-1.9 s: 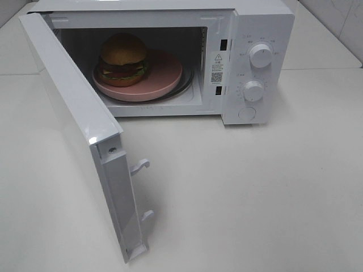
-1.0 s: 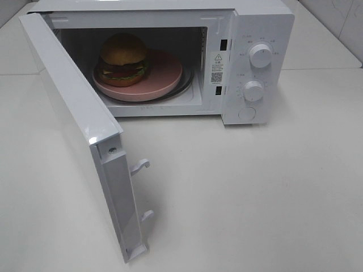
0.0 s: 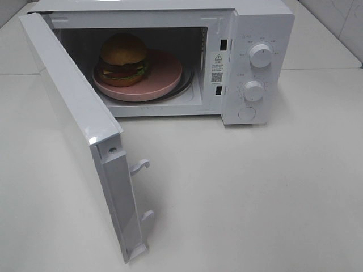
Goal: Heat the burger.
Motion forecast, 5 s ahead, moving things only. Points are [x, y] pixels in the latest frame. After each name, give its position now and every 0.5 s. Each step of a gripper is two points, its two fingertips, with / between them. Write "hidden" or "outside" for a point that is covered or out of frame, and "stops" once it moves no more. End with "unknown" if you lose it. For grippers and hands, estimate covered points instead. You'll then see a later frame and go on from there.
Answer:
white microwave door: [81, 122] [81, 122] [81, 122] [81, 122] [81, 122] [81, 122] [81, 122] [81, 122] [81, 122] [83, 122] [95, 116]
left gripper: outside outside outside outside outside outside [8, 101]/[11, 108] [23, 99]/[26, 106] [41, 99]/[43, 106] [56, 109]/[58, 116] [61, 104]/[62, 112]

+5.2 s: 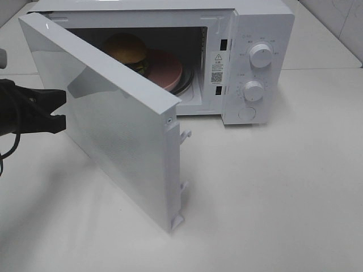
white microwave door: [107, 111] [124, 100] [133, 90] [138, 78] [138, 75] [138, 73] stops
left gripper: [64, 92]/[66, 99] [72, 92]/[74, 99] [91, 86]/[94, 92] [95, 73]/[99, 78] [113, 72]/[117, 76] [127, 75]/[132, 79] [149, 79]/[153, 83] [163, 66]/[168, 69] [171, 41]/[176, 44] [176, 26]/[182, 29] [171, 53]/[177, 58]

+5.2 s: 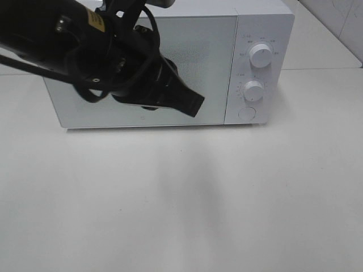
left gripper: [170, 63]/[175, 69] [132, 81]/[144, 87] outside outside outside outside outside outside outside outside outside

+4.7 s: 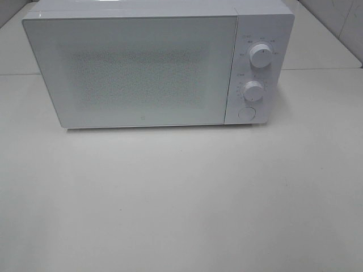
right gripper: outside outside outside outside [357, 48]/[362, 54] [318, 79]/[358, 78] [265, 100]/[309, 97] [241, 98]/[283, 96] [235, 91]/[274, 89] [233, 90]/[271, 89] [233, 91]/[271, 91]

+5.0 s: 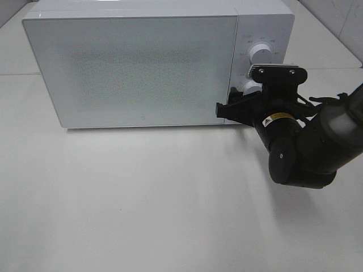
right gripper: [233, 91]/[271, 91] [235, 92]/[268, 91] [239, 92]/[265, 91] [242, 89]/[263, 94] [250, 83]/[256, 100] [252, 81]/[251, 101] [254, 80]/[248, 100] [254, 80]/[248, 100] [254, 80]/[244, 103] [254, 80]/[240, 107] [255, 77]/[239, 109]

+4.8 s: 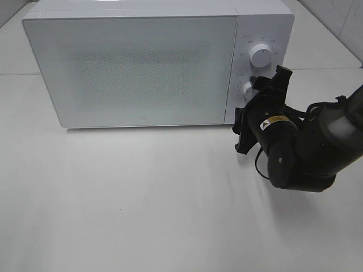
right gripper: [254, 79]/[239, 111] [256, 75]/[239, 107] [261, 79]/[243, 113] [271, 78]/[258, 115] [277, 62]/[277, 96] [251, 70]/[259, 81] [223, 127]/[231, 130] [264, 133]/[271, 135] [332, 114]/[339, 110] outside outside

